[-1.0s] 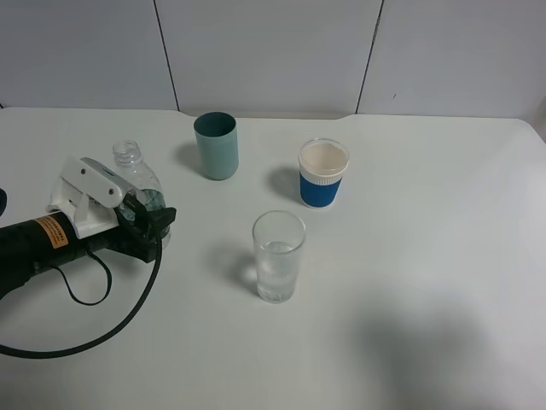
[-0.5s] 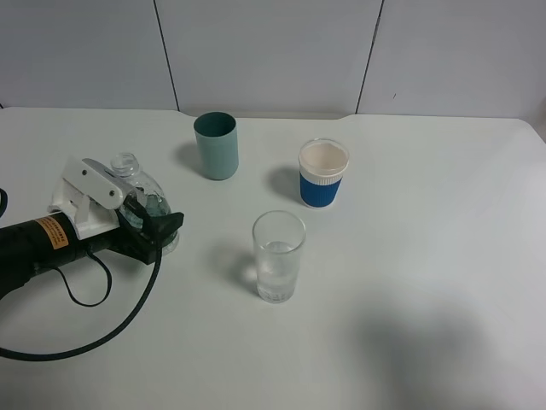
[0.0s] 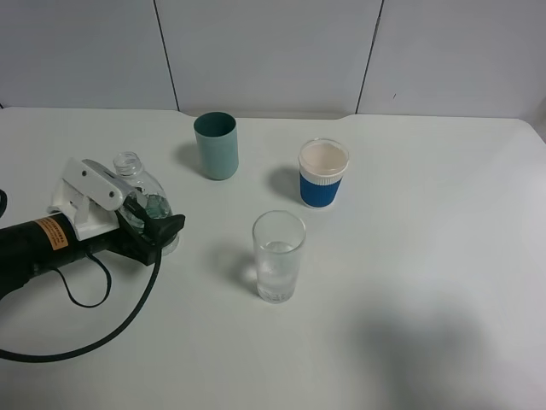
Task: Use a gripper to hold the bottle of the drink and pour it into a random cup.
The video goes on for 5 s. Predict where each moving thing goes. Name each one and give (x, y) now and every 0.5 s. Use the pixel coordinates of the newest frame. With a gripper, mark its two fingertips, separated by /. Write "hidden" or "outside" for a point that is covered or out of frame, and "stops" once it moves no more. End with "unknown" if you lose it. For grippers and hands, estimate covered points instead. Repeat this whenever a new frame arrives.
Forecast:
gripper: (183, 220)/(142, 194) (179, 215)/(135, 189) (162, 221)/(112, 192) (136, 210)/(81, 184) (114, 187)/(53, 164) (75, 133)/(14, 108) outside outside outside outside outside

